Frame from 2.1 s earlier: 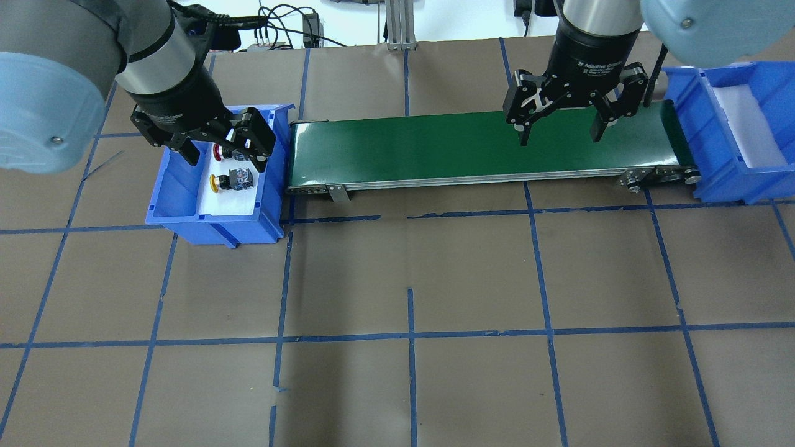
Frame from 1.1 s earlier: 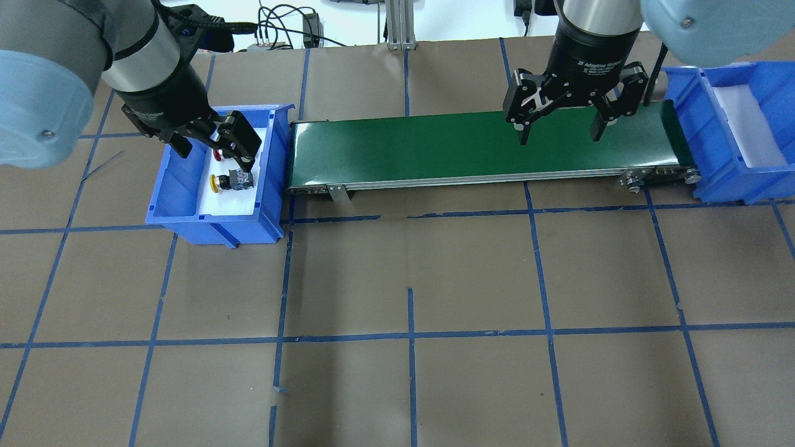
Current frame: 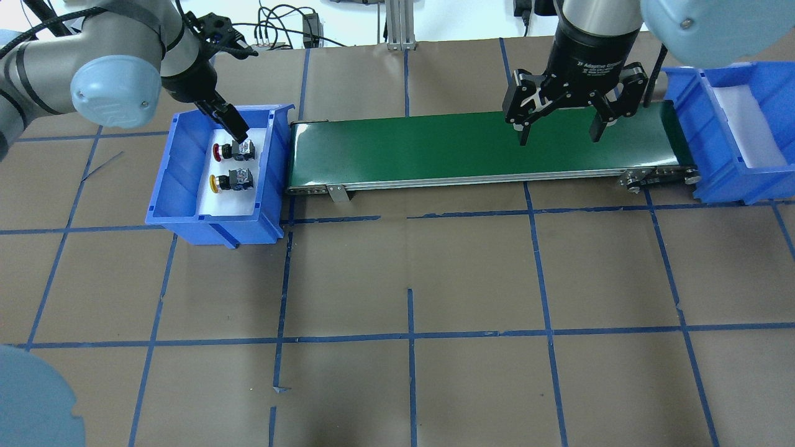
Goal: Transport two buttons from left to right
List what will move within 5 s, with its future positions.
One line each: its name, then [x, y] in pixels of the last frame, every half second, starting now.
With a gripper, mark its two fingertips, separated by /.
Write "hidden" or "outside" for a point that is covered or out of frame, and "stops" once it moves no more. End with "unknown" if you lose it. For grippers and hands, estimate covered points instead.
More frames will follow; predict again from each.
yellow push button: [231, 180] [231, 180] [231, 180] [231, 178] [232, 179] [232, 180] [232, 181] [232, 184] [229, 165] [223, 126] [221, 91]
robot's left gripper: [209, 122]/[234, 149] [210, 153]/[230, 177] [220, 163]/[236, 185] [227, 171]/[239, 187] [227, 171]/[237, 184] [225, 170]/[237, 185] [225, 172]/[237, 189] [227, 179]/[239, 195] [227, 175]/[237, 190] [218, 141]/[228, 148] [217, 89]/[231, 92]

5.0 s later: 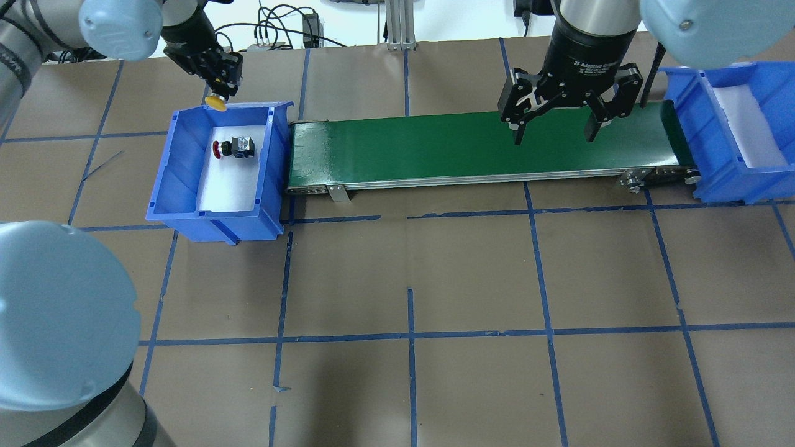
yellow push button: [217, 89] [266, 109] [315, 128] [342, 142] [346, 144] [353, 145] [360, 145] [364, 144] [370, 144] [380, 144] [387, 144]
robot's left gripper: [213, 90]/[228, 94] [280, 86]/[296, 86] [323, 117]/[339, 117] [335, 143]/[350, 142] [330, 142]/[352, 141] [277, 109]/[322, 108] [204, 84]/[244, 96] [206, 106]/[222, 132] [226, 127]/[230, 158] [231, 132]/[235, 162] [237, 138]/[241, 164]

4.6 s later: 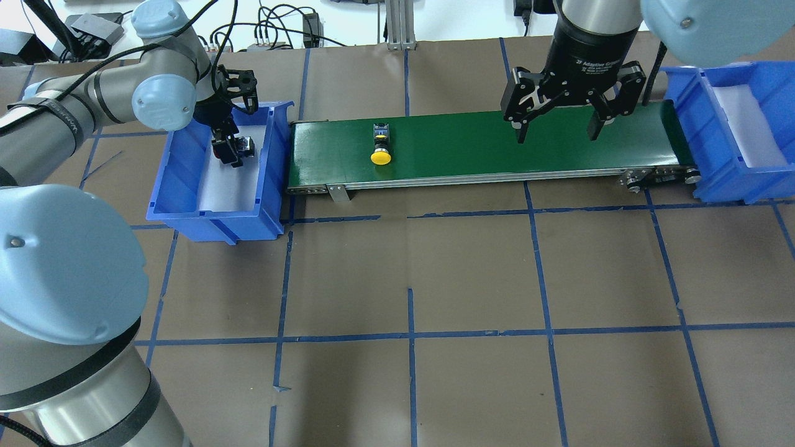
yellow push button: [381, 144] [388, 143] [394, 143] [400, 143] [407, 143] [414, 143] [420, 142] [426, 142] [432, 141] [439, 141] [445, 140]
red push button: [234, 148] [228, 139] [222, 131] [247, 120] [281, 109] [315, 124] [324, 143] [327, 151] [335, 151] [342, 151] [350, 150]
robot's left gripper: [232, 133]/[236, 163] [238, 139]/[241, 163] [229, 130]/[235, 144] [217, 108]/[233, 115] [258, 95]/[278, 94] [305, 120]/[325, 119] [316, 142]/[335, 142] [311, 145]/[340, 144] [275, 132]/[321, 130] [231, 124]/[284, 120] [212, 151]/[272, 146]

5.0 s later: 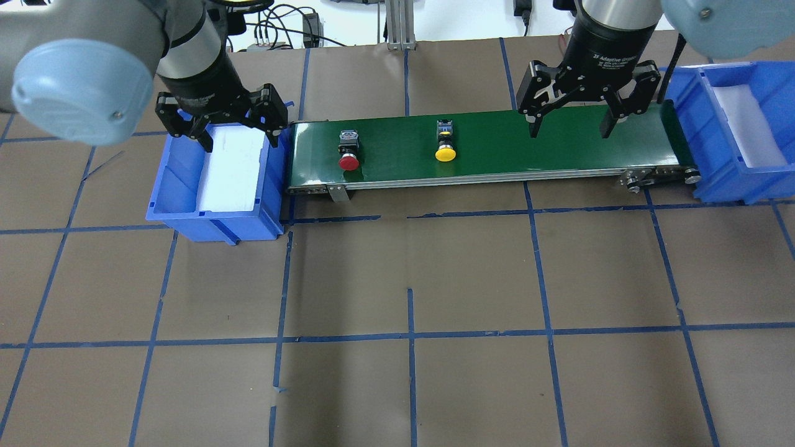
yellow push button: [445, 140] [452, 140] [459, 140] [464, 140] [471, 139] [478, 139] [484, 139] [491, 138] [497, 138] [502, 138] [506, 138]
red push button: [349, 150] [356, 150] [362, 150] [367, 149] [374, 149] [381, 149] [388, 148] [394, 148] [400, 148] [405, 147] [409, 147]
robot's left gripper: [213, 148]/[273, 143] [204, 162]/[266, 158] [186, 176]/[249, 169] [176, 170]/[240, 162] [176, 167]/[239, 158] [178, 170]/[241, 161] [177, 167]/[240, 158] [179, 173]/[241, 165] stops
robot's right gripper: [535, 134]/[600, 134] [536, 134]/[600, 135] [536, 134]/[600, 134] [534, 132]/[598, 132] [525, 120]/[584, 121] [511, 108]/[563, 109] [503, 102]/[552, 103] [500, 112]/[548, 113] [499, 119]/[545, 120] [497, 126]/[543, 127] [499, 133]/[541, 134]

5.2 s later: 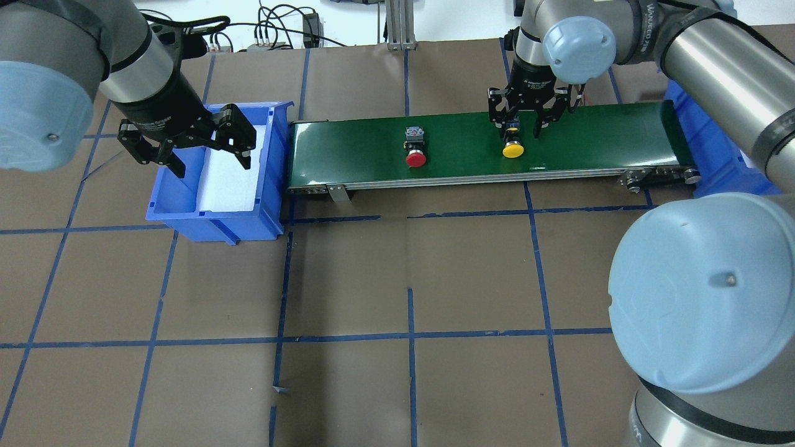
yellow push button: [512, 137] [519, 137] [530, 122] [562, 102] [654, 74] [724, 78] [765, 87] [767, 99] [756, 108] [743, 118] hidden
red push button: [415, 147] [422, 147] [427, 146] [433, 145] [440, 145] [446, 144] [452, 144] [457, 144] [465, 144] [472, 143] [478, 143]
robot's left gripper: [186, 172]/[246, 164] [191, 169]/[250, 161] [195, 171]/[253, 162] [197, 158]/[255, 150] [196, 144]/[254, 138] stops
robot's right gripper: [501, 133]/[538, 133] [505, 135]/[533, 135] [513, 130]/[529, 130] [541, 96]/[558, 96] [635, 68]/[654, 67] [731, 77]/[751, 75] [761, 85]/[780, 82] [750, 102]/[768, 99] [743, 109]/[759, 107] [743, 110]/[760, 107] [741, 103]/[784, 96]

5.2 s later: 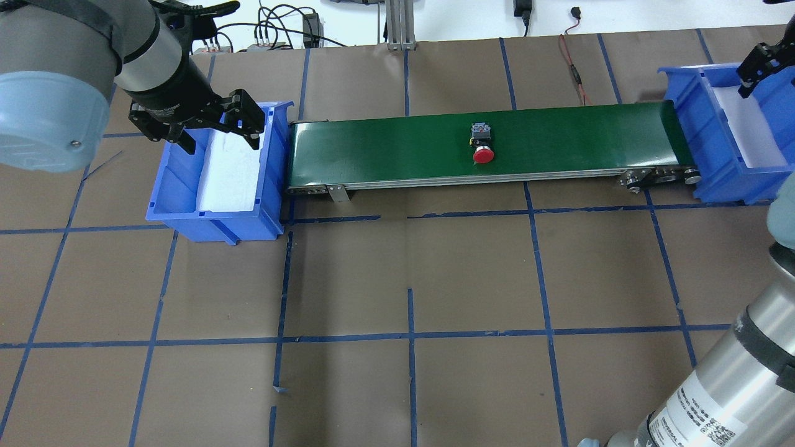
red push button: [482, 143] [489, 143] [494, 142] [502, 142] [509, 141] [514, 141] [521, 139] [564, 105] [711, 78] hidden hidden
robot's left gripper: [196, 148]/[255, 143] [196, 148]/[255, 143] [196, 148]/[255, 144] [193, 151]/[252, 146] [192, 155]/[252, 149] [192, 164]/[253, 158] stops
robot's right gripper: [747, 91]/outside [683, 79]/[733, 68] [584, 98]/[632, 88] [514, 102]/[560, 95] [497, 119]/[539, 114] [498, 131]/[537, 126] [513, 127]/[532, 125] [568, 85]/[589, 82] [696, 67]/[718, 62] [777, 81]/outside [786, 97]/outside

